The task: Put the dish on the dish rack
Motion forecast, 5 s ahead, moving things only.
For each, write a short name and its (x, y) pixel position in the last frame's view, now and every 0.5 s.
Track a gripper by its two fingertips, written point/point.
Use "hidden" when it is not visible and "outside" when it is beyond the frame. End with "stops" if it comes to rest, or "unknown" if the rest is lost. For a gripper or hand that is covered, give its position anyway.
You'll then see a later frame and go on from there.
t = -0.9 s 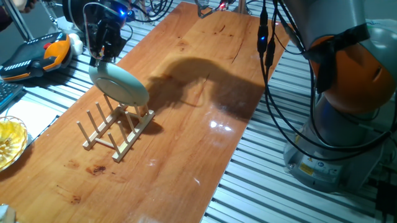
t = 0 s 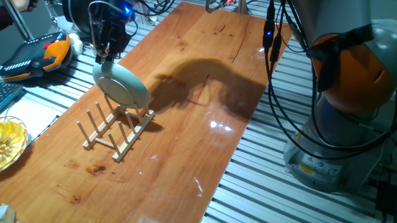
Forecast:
gripper: (100, 62)/(107, 64) (102, 64)/(108, 65) (103, 65)/(109, 67) (104, 66)/(110, 67) (106, 66)/(112, 67) (107, 62)/(113, 62) (108, 52)/(114, 51) (113, 46)/(113, 46) (126, 46)/(126, 46) (129, 46)/(129, 46) (131, 46)/(131, 46)

